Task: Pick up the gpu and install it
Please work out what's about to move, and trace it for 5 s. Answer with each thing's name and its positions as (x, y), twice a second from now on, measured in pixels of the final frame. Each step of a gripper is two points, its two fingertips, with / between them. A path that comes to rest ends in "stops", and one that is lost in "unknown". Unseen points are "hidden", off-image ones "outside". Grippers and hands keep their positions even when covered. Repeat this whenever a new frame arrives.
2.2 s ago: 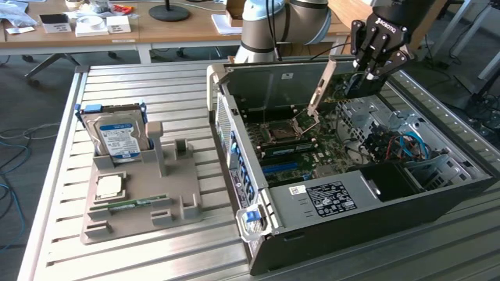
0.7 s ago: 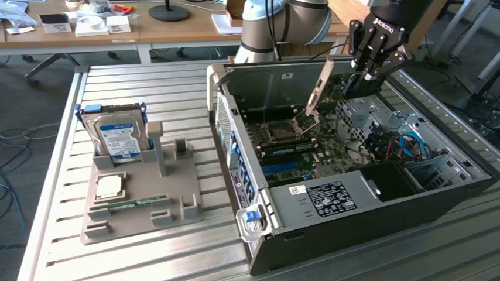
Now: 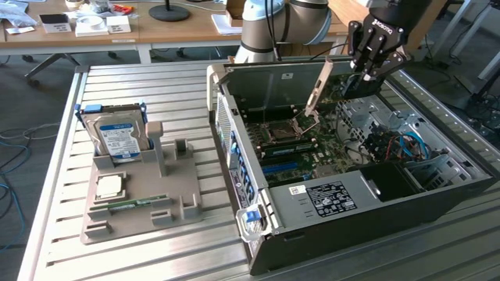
graphics card with metal bracket: (343, 85) (343, 86) (342, 87) (341, 88) (340, 89) (338, 90) (335, 91) (333, 93) (330, 96) stops
gripper: (352, 81)/(358, 87) (352, 81)/(358, 87) (352, 82)/(358, 88) (351, 83)/(357, 89) (350, 84)/(356, 89) (347, 85)/(353, 91) (346, 87)/(351, 92) (343, 88)/(348, 94) (340, 92)/(345, 97) stops

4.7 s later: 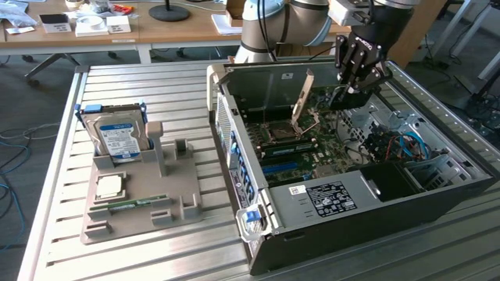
graphics card with metal bracket: (329, 97) (328, 98) (328, 99) (327, 100) (327, 100) (327, 101) (326, 101) (325, 102) stops

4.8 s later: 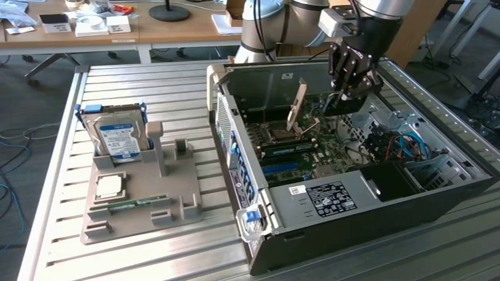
graphics card with metal bracket: (323, 105) (321, 105) (320, 106) (318, 107) (317, 109) (315, 111) (313, 113) (310, 116) (308, 118) (305, 121) (304, 124)
gripper: (334, 99)/(338, 105) (331, 100)/(336, 106) (330, 101)/(334, 106) (328, 101)/(333, 107) (326, 103)/(331, 108) (324, 105)/(329, 111) (322, 108)/(326, 113) (320, 110)/(324, 116) (318, 113)/(322, 119) (315, 116)/(319, 122) (315, 119)/(318, 125)

